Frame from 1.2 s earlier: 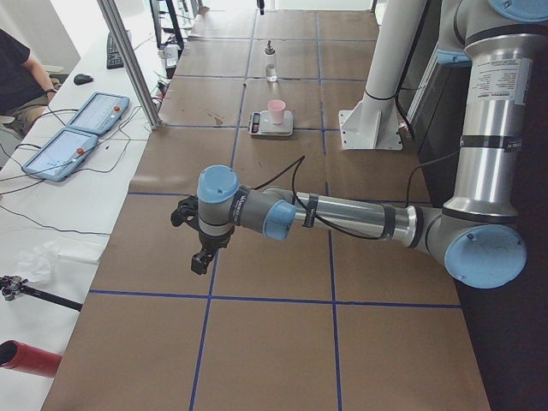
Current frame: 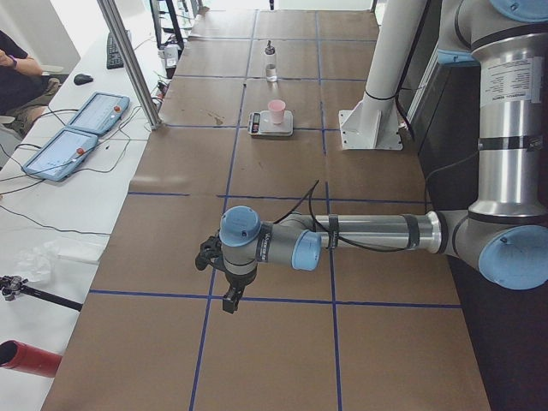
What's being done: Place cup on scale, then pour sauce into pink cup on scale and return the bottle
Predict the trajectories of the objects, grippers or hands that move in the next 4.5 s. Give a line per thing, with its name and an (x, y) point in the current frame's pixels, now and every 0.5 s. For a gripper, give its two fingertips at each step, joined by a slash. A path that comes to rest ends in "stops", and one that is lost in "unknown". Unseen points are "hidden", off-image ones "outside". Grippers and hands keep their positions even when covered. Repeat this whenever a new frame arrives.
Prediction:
robot's left gripper: (234, 307)/(248, 279) (235, 309)/(248, 281) (234, 307)/(241, 277) (235, 303)/(241, 272) stops

